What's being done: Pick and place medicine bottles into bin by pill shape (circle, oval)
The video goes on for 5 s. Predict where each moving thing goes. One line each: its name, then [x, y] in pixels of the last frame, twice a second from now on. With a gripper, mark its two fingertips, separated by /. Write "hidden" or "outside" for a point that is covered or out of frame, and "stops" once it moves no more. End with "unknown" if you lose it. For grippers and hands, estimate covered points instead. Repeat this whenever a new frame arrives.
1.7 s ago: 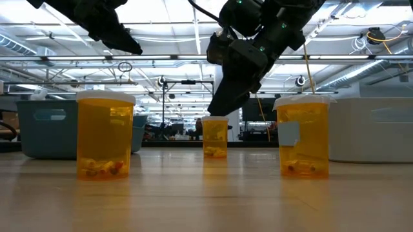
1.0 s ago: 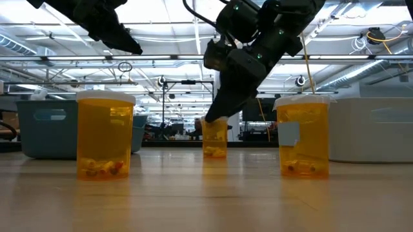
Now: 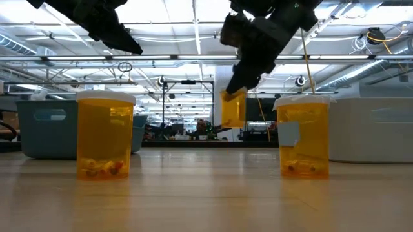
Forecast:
amber pill bottle with white cap: [233, 108] [265, 105] [297, 102] [330, 99] hidden hidden hidden hidden hidden hidden hidden
robot's left gripper: [143, 53]/[141, 50] [143, 53]/[141, 50] [143, 53]/[141, 49] [143, 52]/[141, 49] [143, 52]/[141, 49] [143, 52]/[141, 49] [143, 52]/[141, 49] [143, 52]/[141, 49] [143, 52]/[141, 49] [142, 50]/[140, 45] [134, 38]/[129, 29]
robot's right gripper: [228, 93]/[227, 100] [272, 74]/[270, 82] [303, 70]/[300, 77] [324, 88]/[322, 93] [333, 112]/[333, 115] [330, 120]/[330, 121] [325, 102]/[325, 108] [311, 61]/[311, 74] [310, 39]/[304, 60] [282, 10]/[276, 33] [258, 8]/[254, 31]

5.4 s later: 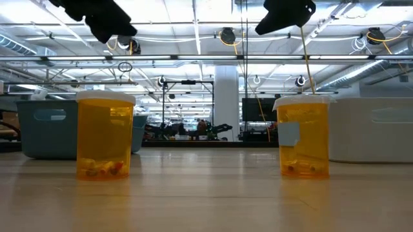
amber pill bottle with white cap: hidden hidden hidden hidden hidden hidden hidden hidden hidden [6, 144] [22, 152]
robot's left gripper: [136, 34]/[130, 23] [128, 19]/[119, 6] [31, 46]/outside [12, 56]/outside [47, 15]/outside [20, 53]/outside [5, 46]/outside [13, 50]/outside [7, 63]/outside [6, 97]/outside [11, 104]/outside
robot's right gripper: [267, 11]/[259, 33] outside/[275, 23] outside/[282, 15] outside/[283, 16] outside/[283, 16] outside/[292, 8] outside/[292, 5] outside/[292, 5] outside/[291, 9] outside/[293, 7] outside/[293, 7]

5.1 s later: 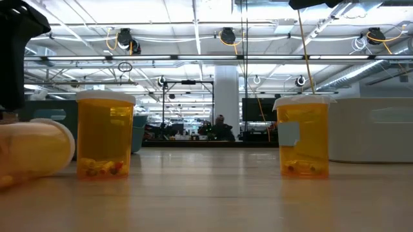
amber pill bottle with white cap: [26, 153] [20, 153] [17, 153] [25, 153] [24, 153] [25, 152] [29, 150] [35, 147] [73, 110] [134, 50] [196, 40]
robot's left gripper: [19, 107]/outside [24, 111]/outside outside outside outside/[9, 135] outside/[21, 158] outside/[6, 162] [7, 156]/[11, 162] [37, 132]/[34, 142] [118, 54]/[118, 56] [191, 45]/[193, 51]
robot's right gripper: outside/[294, 7] outside/[294, 8] outside/[294, 8] outside/[298, 9] outside/[291, 11] outside/[290, 9] outside/[290, 8] outside/[289, 8] outside/[281, 17] [256, 49]/[248, 52] [263, 12]/[254, 20]

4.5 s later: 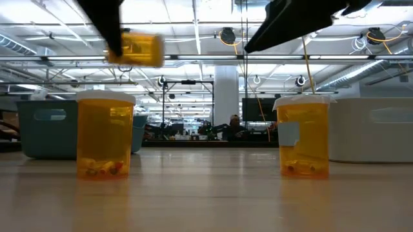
amber pill bottle with white cap: [134, 50] [196, 40] [257, 30] [270, 31] [271, 30] [275, 35] [284, 48] [308, 76] [317, 99] hidden hidden
robot's left gripper: [118, 54]/[118, 56] [191, 45]/[193, 51] [249, 37]/[253, 39] [255, 37]/[260, 38] [256, 37]/[261, 38] [247, 34]/[257, 35] [211, 58]/[218, 64] [216, 63]/[225, 66] [222, 65]/[229, 67] stops
robot's right gripper: [256, 49]/[248, 52] [263, 12]/[254, 20] [284, 14]/[271, 25] [280, 20]/[270, 30] [277, 24]/[271, 30] [277, 25]/[271, 31] [281, 35]/[279, 44] [309, 66]/[308, 72] [319, 100]/[317, 102] [320, 118]/[317, 117] [320, 117]/[316, 117]

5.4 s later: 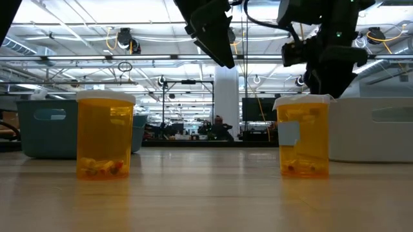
robot's left gripper: [224, 64]/[231, 66] [223, 58]/[230, 57] [187, 46]/[189, 34] outside [131, 2]/outside [122, 27]/[103, 11] [87, 89]/[57, 80] [77, 126]/[41, 125] [88, 131]/[58, 132] [82, 125]/[49, 128] [86, 134]/[55, 136]
robot's right gripper: [322, 115]/[316, 115] [320, 71]/[313, 77] [309, 9]/[294, 31] [303, 17]/[290, 39] [278, 10]/[266, 36] [271, 5]/[260, 33] [269, 4]/[259, 33] [262, 29]/[255, 52] [198, 28]/[204, 55] [105, 36]/[135, 75] [89, 73]/[122, 101]

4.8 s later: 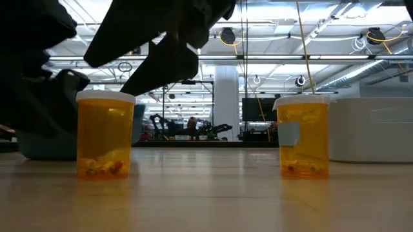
amber pill bottle with white cap: [105, 135] [105, 135] [105, 135] [110, 135] [125, 134] [186, 56] [252, 24] [308, 40] [325, 65] [343, 91] [361, 116]
teal plastic bin: [79, 127] [75, 128] [71, 129] stops
robot's left gripper: [86, 133]/[55, 135] [87, 132]/[56, 134] [88, 130]/[57, 132] [94, 120]/[63, 121] [107, 91]/[75, 87] [116, 10]/outside [124, 9]/outside [130, 31]/[122, 22] [142, 45]/[138, 38] [148, 52]/[145, 46] [145, 59]/[143, 52]
robot's right gripper: [95, 68]/[128, 98] [89, 85]/[121, 109] [81, 93]/[110, 114] [93, 103]/[112, 116] [113, 100]/[128, 112] [178, 23]/[178, 49] outside/[242, 18] [305, 20]/[299, 34] [346, 64]/[339, 75] [354, 104]/[346, 112] [354, 108]/[346, 116]

